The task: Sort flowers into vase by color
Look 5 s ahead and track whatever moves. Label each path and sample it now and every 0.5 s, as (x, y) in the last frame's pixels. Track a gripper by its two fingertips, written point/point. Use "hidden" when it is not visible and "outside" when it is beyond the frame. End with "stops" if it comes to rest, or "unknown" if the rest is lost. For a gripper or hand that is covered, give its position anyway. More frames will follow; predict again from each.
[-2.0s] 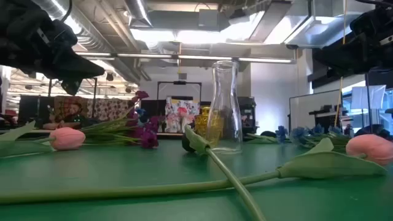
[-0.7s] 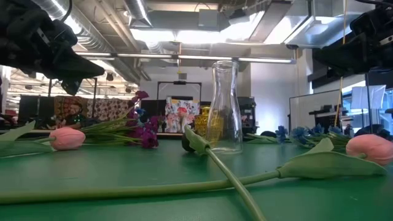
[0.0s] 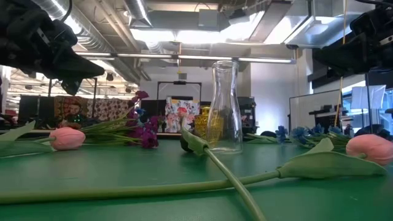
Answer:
robot's right gripper: (313, 57)/(313, 58) (313, 57)/(313, 58) (313, 57)/(313, 58) (314, 57)/(313, 58) (313, 57)/(313, 58) (313, 57)/(313, 58) (308, 51)/(307, 52) (309, 32)/(308, 33) (299, 50)/(299, 51) (307, 73)/(307, 73) (342, 95)/(343, 96)

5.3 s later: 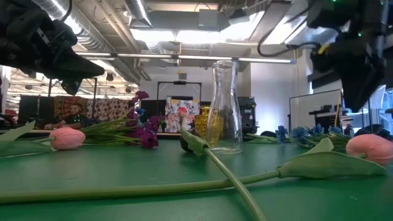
blue flower bunch: (319, 136) (319, 136) (319, 137) (304, 134) (285, 115) (266, 82) (246, 36) (236, 10) (238, 16) (237, 19) (232, 20)
robot's right gripper: (348, 109)/(355, 113) (349, 138)/(363, 144) (353, 152)/(364, 154) (334, 144)/(338, 146) (321, 135)/(322, 135) (287, 87)/(288, 87) (249, 38)/(249, 39) (232, 5)/(232, 5) outside outside outside

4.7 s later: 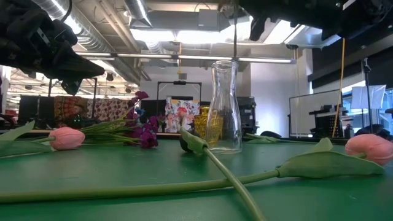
blue flower bunch: (235, 20) (230, 20) (224, 24) (218, 29) (212, 36) (206, 33) stops
pink tulip: (252, 176) (252, 176) (252, 176) (252, 176) (252, 176) (252, 176) (252, 176) (252, 176) (252, 176) (276, 166) (301, 154)
dark purple tulip: (217, 162) (217, 162) (217, 162) (217, 162) (217, 162) (217, 162) (217, 162) (217, 162) (217, 162) (227, 164) (237, 166)
robot's right gripper: outside outside (219, 6)/(218, 7) (221, 5)/(217, 20) (243, 22)/(239, 38) (282, 7)/(271, 32) (343, 1)/(319, 41) (373, 34)/(328, 75) (366, 150)/(322, 145) (363, 166)/(337, 156) (361, 145)/(357, 142)

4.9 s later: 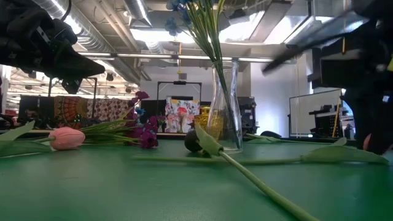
pink tulip: (301, 157) (303, 145) (305, 133) (308, 142) (309, 148) (309, 148) (307, 147) (306, 147) (306, 147) (304, 146) (300, 146)
robot's right gripper: (366, 154)/(362, 151) (356, 130)/(346, 124) (349, 109)/(334, 98) (336, 108)/(333, 104) (320, 129)/(316, 126) (332, 149)/(322, 139) (344, 146)/(335, 132) (332, 130)/(331, 120) (308, 123)/(325, 129) (317, 145)/(336, 150) (313, 147)/(332, 149)

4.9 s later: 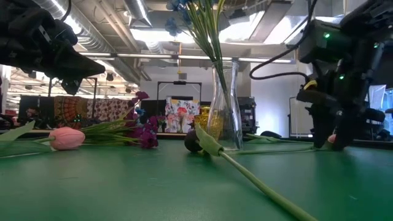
pink tulip: (302, 146) (292, 144) (286, 143) (286, 143) (293, 143) (327, 145) (348, 147) (348, 147) (351, 147) (343, 146) (325, 128)
robot's right gripper: (315, 147)/(334, 149) (305, 145)/(323, 146) (285, 135)/(300, 139) (276, 130)/(279, 128) (296, 152)/(295, 150) (347, 145)/(338, 145) (323, 113)/(337, 117) (339, 126)/(361, 127) (349, 153)/(375, 154) (349, 153)/(359, 153) (327, 134)/(328, 134)

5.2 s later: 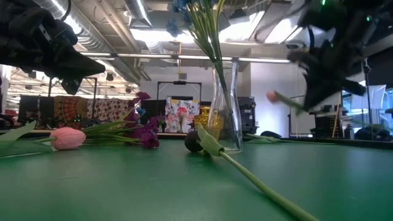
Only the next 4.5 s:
pink tulip: (311, 111) (268, 47) (257, 26) (254, 17) (248, 15) (243, 15) (237, 16) (228, 21) (227, 24) (226, 27)
robot's left gripper: (103, 69)/(103, 69) (104, 67)/(104, 67) (106, 55)/(106, 55) (107, 53)/(107, 53) (108, 48)/(108, 48) (110, 35)/(110, 35) (111, 39)/(109, 33) (119, 35)/(118, 29) (122, 40)/(120, 34) (121, 40)/(120, 33)
robot's right gripper: (303, 108)/(303, 109) (258, 38)/(258, 38) (249, 8)/(249, 8) outside outside outside outside outside outside (220, 5)/(220, 6)

